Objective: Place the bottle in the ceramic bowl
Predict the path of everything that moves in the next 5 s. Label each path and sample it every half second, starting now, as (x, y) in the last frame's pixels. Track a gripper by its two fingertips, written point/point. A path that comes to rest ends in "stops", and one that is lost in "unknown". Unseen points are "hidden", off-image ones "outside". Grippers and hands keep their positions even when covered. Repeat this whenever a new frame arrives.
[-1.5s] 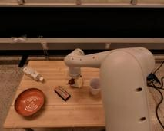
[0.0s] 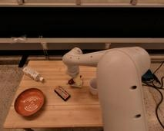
robot's right gripper: (78, 87)/(66, 77) (68, 81)/(57, 72) (60, 78)/(52, 69) (55, 78)/(48, 68) (51, 79)/(44, 69) (51, 77)/(39, 70) (50, 74)/(35, 70) (47, 73)/(31, 74) (46, 73)/(29, 77) (44, 73)/(28, 78) (42, 74)/(27, 81)

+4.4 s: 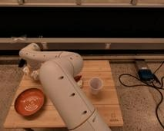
white plastic bottle: (33, 74) (33, 74) (33, 74) (36, 74) (38, 79) (40, 85) (38, 97) (36, 103) (33, 102) (31, 101) (31, 102)
robot's right gripper: (44, 73)/(29, 78) (43, 74)/(28, 80) (39, 77)/(31, 80) (38, 77)/(37, 77) (43, 78)/(42, 78) (42, 86)/(41, 87) (40, 98)/(39, 99) (41, 105)/(33, 111) (42, 101)/(25, 114) (41, 98)/(23, 111) (43, 95)/(24, 107)

